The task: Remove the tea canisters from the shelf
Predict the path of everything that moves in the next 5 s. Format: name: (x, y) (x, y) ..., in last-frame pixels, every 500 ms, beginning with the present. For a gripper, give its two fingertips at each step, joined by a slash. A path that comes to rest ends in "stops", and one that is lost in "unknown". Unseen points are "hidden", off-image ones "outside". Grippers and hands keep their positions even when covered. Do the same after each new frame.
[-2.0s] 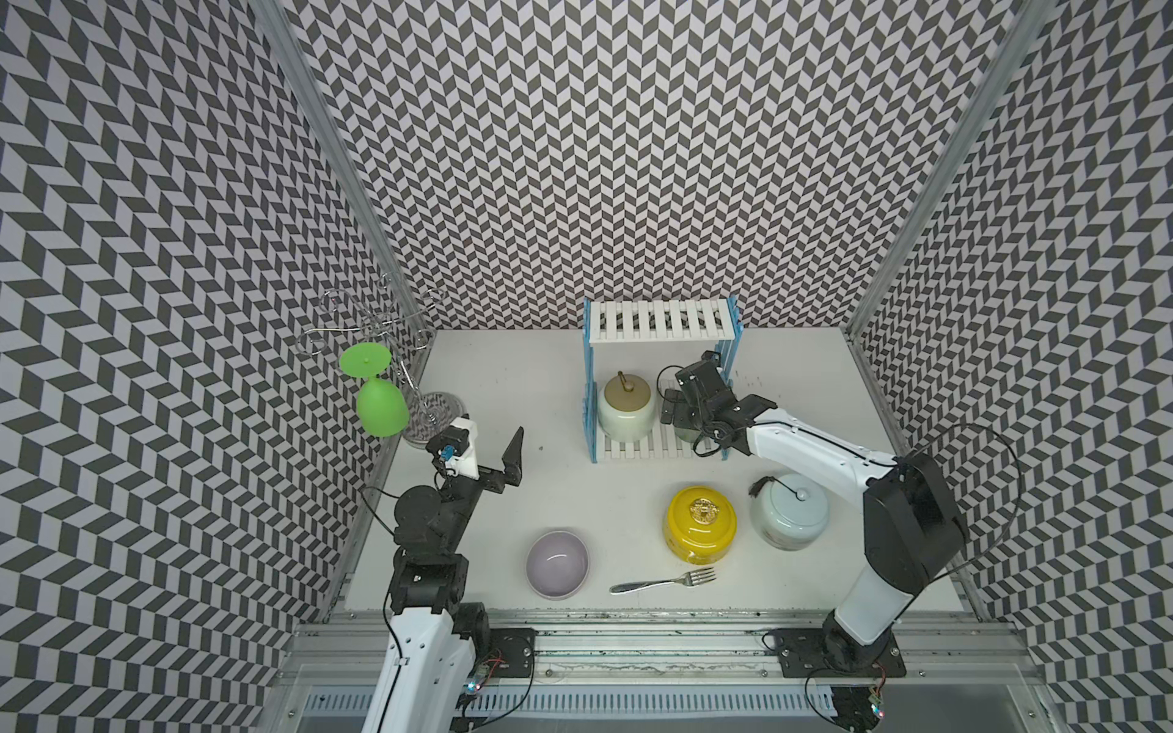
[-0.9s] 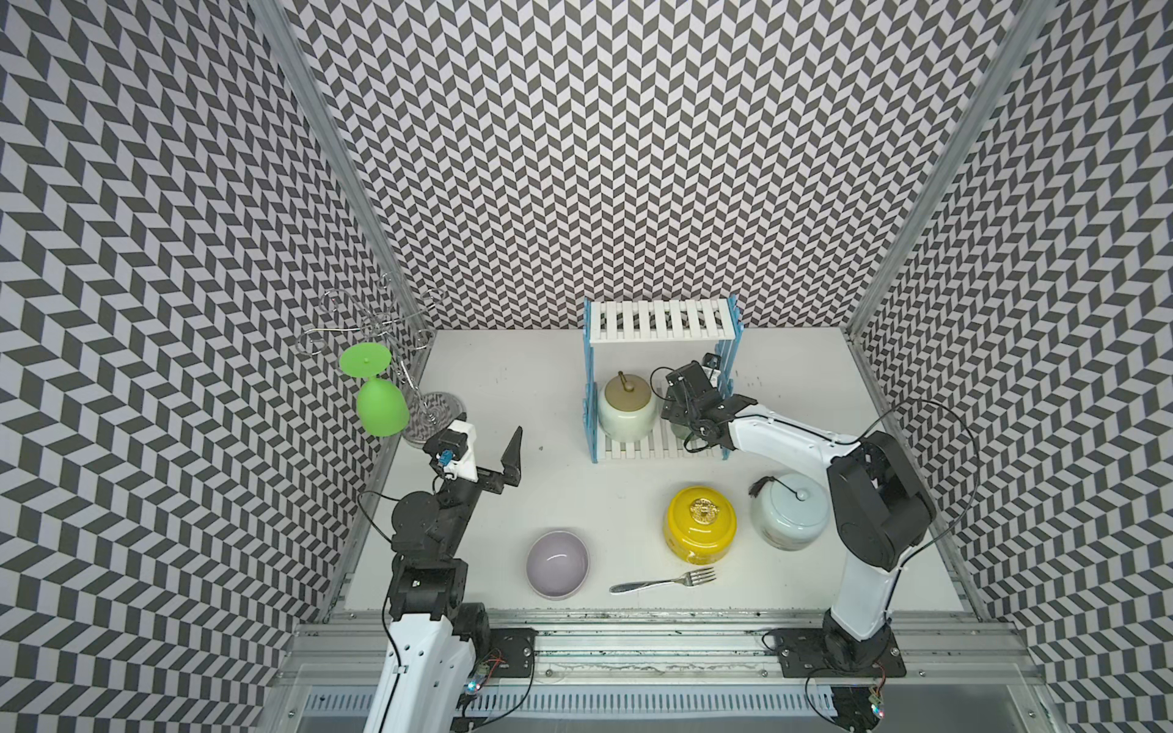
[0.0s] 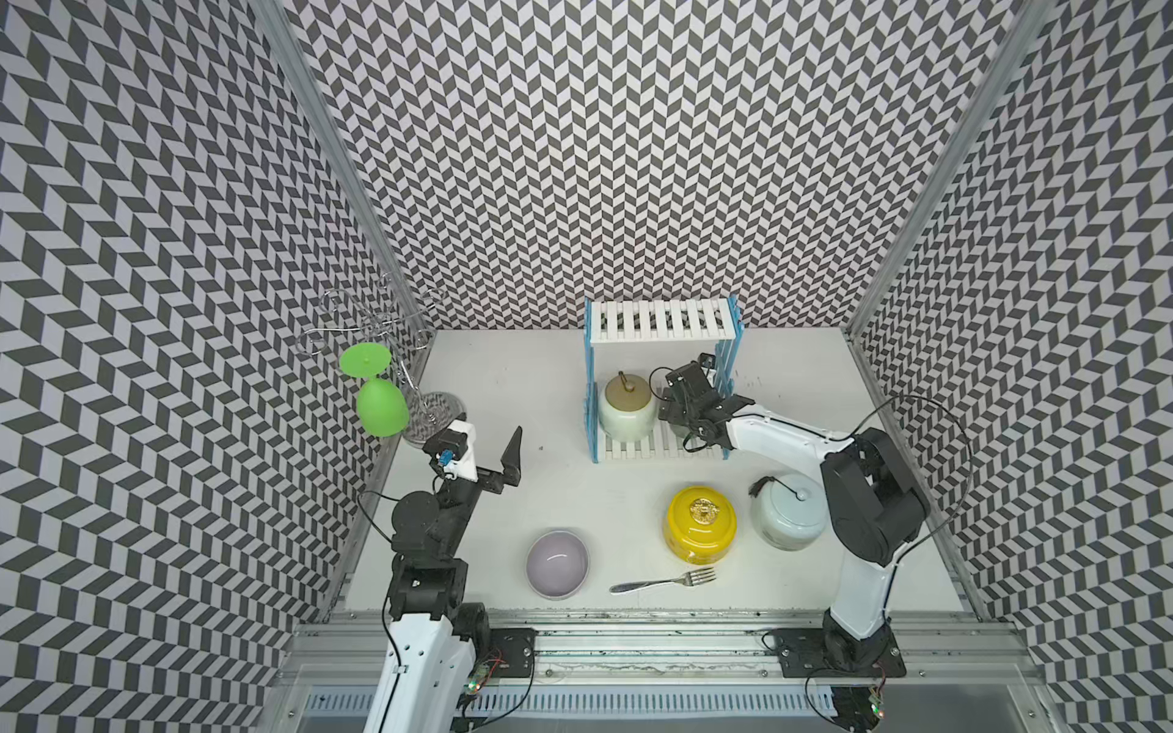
small green tea canister: (687, 420) (687, 420) (687, 418) (673, 418) (648, 451) (621, 495) (618, 517) stops
robot's right gripper: (672, 397)/(711, 406) (676, 403)/(712, 409) (677, 399)/(715, 402) (655, 409)/(694, 400) (626, 457)/(656, 427) (608, 508)/(624, 468) (607, 533)/(615, 491) (609, 543)/(615, 501) (608, 541)/(615, 499) (599, 532)/(608, 480) (605, 501)/(624, 449)

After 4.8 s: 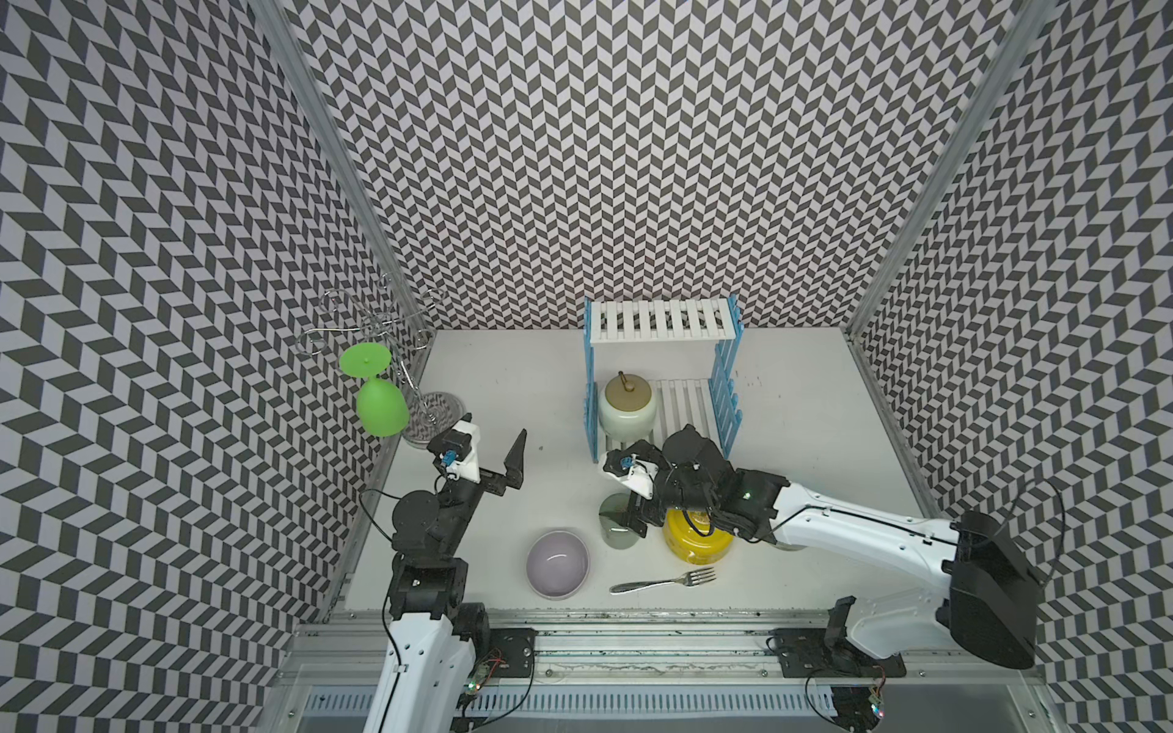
robot's left gripper: (472, 415)/(524, 431) (510, 401)/(556, 429) (550, 386)/(589, 423) (595, 372)/(626, 410) (619, 369)/(647, 402) (630, 371)/(657, 396) (631, 367)/(655, 386) (629, 372)/(649, 386) (633, 376)/(639, 380) stops
robot's right gripper: (601, 513)/(615, 459) (620, 477)/(647, 430) (672, 437)/(714, 405) (722, 433)/(774, 409) (738, 436)/(793, 418) (760, 428)/(820, 417) stops

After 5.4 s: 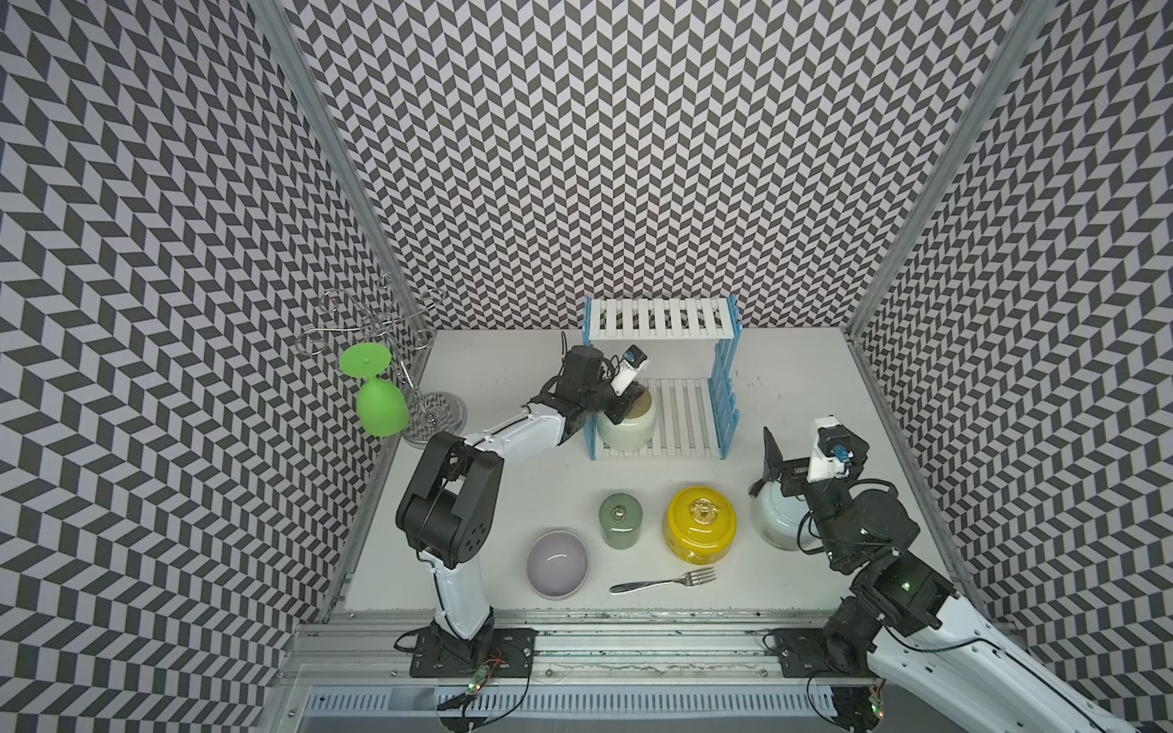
cream canister with tan lid: (625, 418) (637, 401) (626, 406) (591, 429) (563, 460) (554, 485) (552, 500) stops
robot's left gripper: (639, 385)/(644, 390) (649, 370)/(654, 376) (649, 366)/(653, 374) (597, 382)/(601, 391) (569, 425)/(573, 433) (565, 444)/(569, 452) (565, 472)/(568, 479) (564, 475)/(568, 486) (558, 452)/(574, 491) (530, 405)/(566, 437) (498, 413)/(540, 428)
robot's right gripper: (767, 428)/(828, 418) (767, 428)/(828, 418) (767, 428)/(827, 418) (765, 428)/(826, 419) (766, 428)/(826, 418) (766, 428)/(826, 419) (766, 428)/(827, 418) (766, 429)/(826, 419) (766, 429)/(826, 419) (767, 418)/(826, 412) (776, 393)/(833, 394)

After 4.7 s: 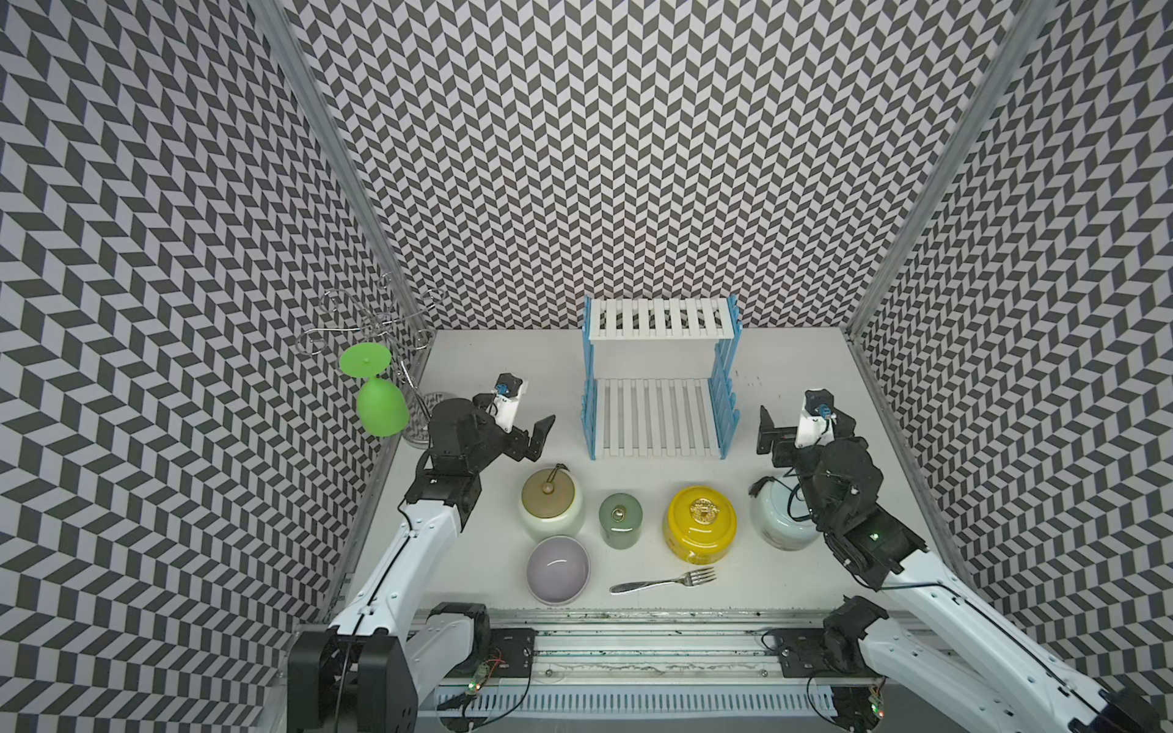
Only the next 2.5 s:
robot's left gripper: (512, 396)/(553, 418) (495, 416)/(537, 429) (486, 420)/(529, 430) stops
robot's right gripper: (765, 407)/(822, 403) (785, 390)/(841, 394) (785, 404)/(837, 411) stops

